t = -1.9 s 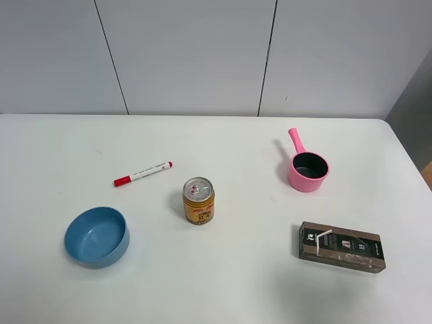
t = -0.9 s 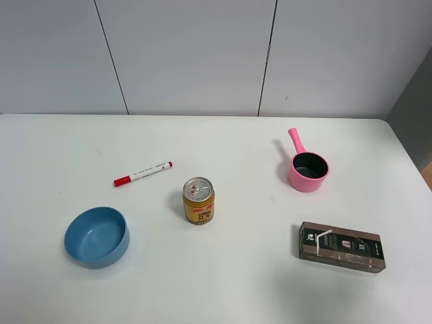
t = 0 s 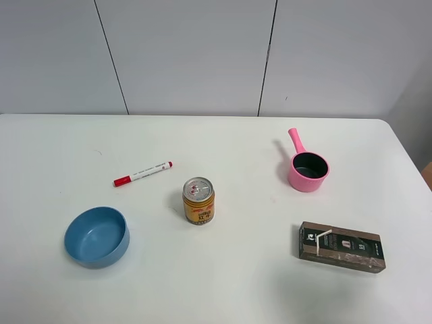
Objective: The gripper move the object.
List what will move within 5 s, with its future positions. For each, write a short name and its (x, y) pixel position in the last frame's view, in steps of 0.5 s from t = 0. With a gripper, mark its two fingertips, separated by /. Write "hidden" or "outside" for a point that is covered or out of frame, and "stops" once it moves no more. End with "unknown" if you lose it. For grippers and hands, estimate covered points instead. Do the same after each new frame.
black robot gripper: outside outside outside outside (123, 151)/(194, 176) (147, 166)/(204, 182) (167, 181)/(213, 194) (180, 193)/(219, 204) (186, 201)/(220, 210) (188, 206)/(219, 214) (188, 206)/(215, 210)

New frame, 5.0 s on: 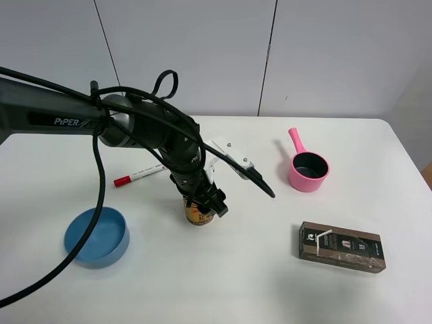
gold drink can: (198, 201) (190, 194) (160, 174) (90, 144) (56, 138) (76, 155) (80, 157) stops
black robot gripper: (188, 206)/(215, 210) (176, 195)/(207, 202) (136, 166)/(177, 179) (69, 135)/(110, 143) (34, 130)/(76, 136) (56, 149)/(93, 155) (61, 152)/(98, 159) (61, 145)/(102, 150) (54, 122)/(107, 125) (48, 99)/(112, 99) outside

